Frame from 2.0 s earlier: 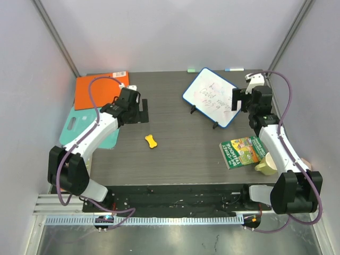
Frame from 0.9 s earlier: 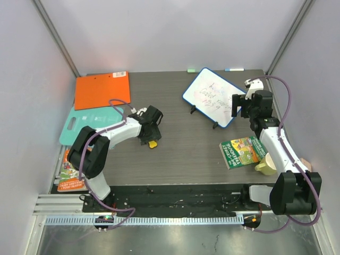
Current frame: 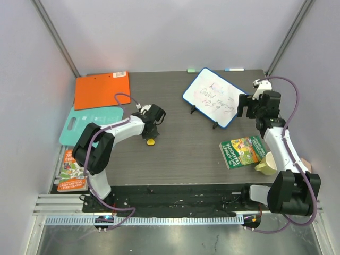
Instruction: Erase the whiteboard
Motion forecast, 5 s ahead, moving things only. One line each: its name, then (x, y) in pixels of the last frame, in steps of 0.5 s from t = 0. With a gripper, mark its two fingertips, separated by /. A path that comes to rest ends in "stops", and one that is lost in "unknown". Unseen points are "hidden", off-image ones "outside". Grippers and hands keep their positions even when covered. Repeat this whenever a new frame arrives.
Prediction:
yellow bone-shaped eraser: (151, 139) (167, 108) (180, 99) (184, 98) (186, 97) hidden hidden hidden hidden hidden hidden
robot's left gripper: (152, 138)/(152, 138) (170, 104)/(170, 104) (182, 97)/(183, 97) (187, 97)/(188, 97) (188, 95)/(189, 95) (194, 96)/(195, 96) (204, 90)/(205, 90) (219, 101)/(219, 102) (205, 92)/(206, 92) (204, 92)/(205, 92) (229, 110)/(230, 110)
robot's right gripper: (238, 108)/(257, 107) (235, 99)/(251, 99) (243, 93)/(253, 94) (239, 97)/(242, 98) (237, 96)/(238, 96) (238, 99)/(238, 99) stops

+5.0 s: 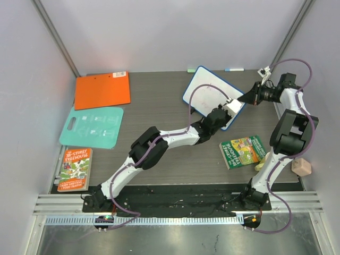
robot's left gripper: (229, 110)/(230, 111) (230, 110)/(231, 110) (235, 112)/(235, 113) (226, 111)/(226, 112) (196, 92)/(197, 92) (206, 99)/(207, 100) (225, 120)/(225, 120) (209, 86)/(209, 86) (207, 81)/(207, 82) (235, 102)/(235, 103) (232, 100)/(233, 101)

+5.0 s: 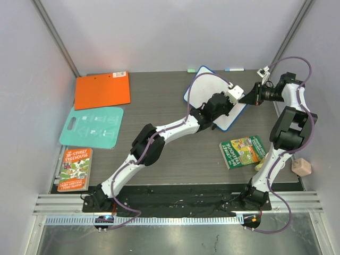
robot's left gripper: (232, 100)/(233, 101) (214, 85)/(215, 86) (201, 83)/(201, 83) (223, 110)/(224, 110) (220, 122)/(221, 122) (185, 92)/(186, 92) (171, 112)/(171, 112) (163, 121)/(175, 126) (161, 123)/(176, 129) stops
robot's right gripper: (239, 101)/(239, 101) (238, 101)/(238, 101) (238, 102)/(238, 102) (238, 102)/(239, 102) (237, 102)/(237, 102) (237, 102)/(238, 102) (237, 103)/(237, 103) (238, 106)/(239, 105) (236, 117)/(239, 116) (236, 112)/(242, 111) (242, 103)/(253, 100)

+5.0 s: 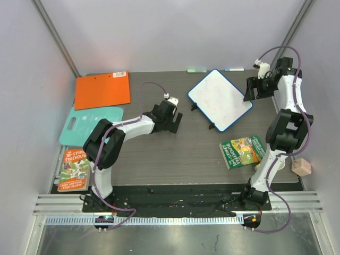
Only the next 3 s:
yellow bone-shaped eraser: hidden (155, 124) (159, 113) (166, 112) hidden (173, 123) (173, 123)
robot's left gripper: (159, 122)/(175, 128) (154, 123)/(168, 122) (156, 114)/(170, 111) (171, 114)/(181, 105) (177, 113)/(181, 100) (164, 111)/(169, 100) (139, 118)/(154, 113)
robot's right gripper: (243, 100)/(255, 98) (241, 75)/(257, 70) (186, 98)/(188, 96) (174, 116)/(174, 116) (173, 111)/(173, 111) (177, 111)/(177, 111) (183, 105)/(195, 97)

